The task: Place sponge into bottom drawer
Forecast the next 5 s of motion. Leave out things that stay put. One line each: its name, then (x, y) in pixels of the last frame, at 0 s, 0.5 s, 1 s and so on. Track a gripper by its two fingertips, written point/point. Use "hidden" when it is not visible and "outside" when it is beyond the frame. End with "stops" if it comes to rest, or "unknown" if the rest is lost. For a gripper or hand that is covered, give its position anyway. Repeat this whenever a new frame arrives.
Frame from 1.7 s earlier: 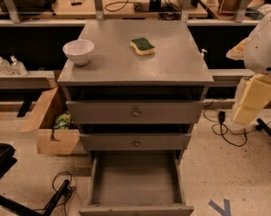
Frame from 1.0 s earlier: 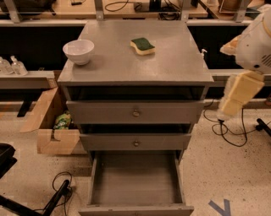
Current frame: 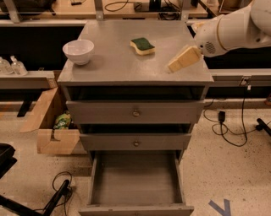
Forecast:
green and yellow sponge: (143, 46) (143, 46) (143, 46) (143, 46) (143, 46) (143, 46) (143, 46) (141, 46) (135, 47) stops
robot gripper with yellow fingers: (169, 70)/(192, 27) (166, 66)/(188, 24) (158, 59)/(180, 22) (151, 52)/(173, 23) (145, 49)/(167, 25) (141, 48)/(161, 28) (136, 48)/(155, 32) (136, 46)/(151, 38) (136, 43)/(146, 42) (131, 46)/(142, 41) (126, 48)/(142, 39)

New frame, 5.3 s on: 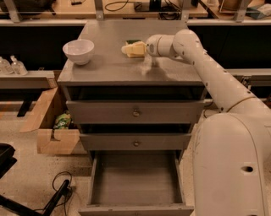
robot gripper with yellow fingers: (123, 50)/(142, 37) (118, 48)/(138, 31) (122, 48)/(143, 30) (116, 48)/(137, 29) (112, 47)/(135, 29) (114, 51)/(136, 33) (118, 55)/(138, 39) (119, 55)/(135, 40) (120, 54)/(130, 42) (120, 53)/(128, 44) (120, 53)/(127, 44)

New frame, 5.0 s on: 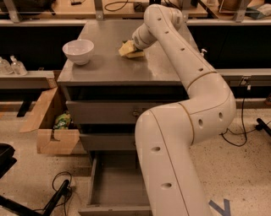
green and yellow sponge: (133, 49) (133, 49) (133, 49) (133, 49) (133, 47) (134, 48) (135, 50) (134, 50) (133, 47) (132, 42) (131, 36)
robot gripper with yellow fingers: (120, 53)/(127, 44) (120, 53)/(127, 44) (120, 53)/(127, 44) (121, 53)/(127, 44) (123, 51)/(129, 43) (122, 52)/(130, 42) (118, 54)/(134, 42) (121, 54)/(130, 45) (122, 50)/(128, 43) (120, 46)/(128, 39) (120, 40)/(128, 32)

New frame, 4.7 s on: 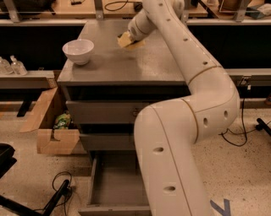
green and yellow sponge: (131, 41) (131, 33) (131, 25) (132, 20) (134, 15) (136, 10) (137, 13) (138, 20) (149, 25) (162, 37) (170, 65)
robot gripper with yellow fingers: (120, 44)/(127, 37) (120, 37)/(128, 30) (120, 30)/(128, 22) (121, 25)/(129, 17) (122, 20)/(131, 11) (123, 13)/(132, 5) (124, 16)/(133, 8) (124, 22)/(134, 14) (133, 24)/(143, 18) (144, 34)/(154, 29) (152, 60)/(161, 56)

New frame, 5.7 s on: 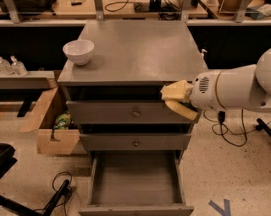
green and yellow sponge: (180, 101) (175, 129) (171, 156) (168, 166) (166, 172) (162, 170) (158, 167) (156, 167) (157, 172) stops
robot gripper with yellow fingers: (163, 94)/(171, 92) (161, 121)/(167, 121) (158, 149)/(164, 149) (157, 162)/(162, 160) (155, 169)/(160, 167) (151, 167)/(157, 165) (148, 166)/(153, 164) (148, 167)/(152, 164) (149, 173)/(153, 169) (150, 170)/(153, 167) (149, 170)/(153, 166)

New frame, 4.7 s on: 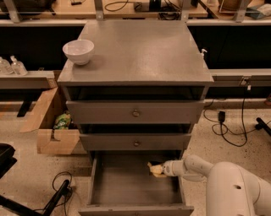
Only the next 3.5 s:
green and yellow sponge: (158, 169) (156, 170) (158, 177) (160, 183) stops
robot gripper with yellow fingers: (150, 170)/(153, 167) (148, 171)/(153, 165) (145, 171)/(154, 164) (143, 172)/(155, 163) (142, 172)/(155, 162) (154, 178)/(167, 162) (168, 189)/(181, 164) (180, 192)/(192, 159)

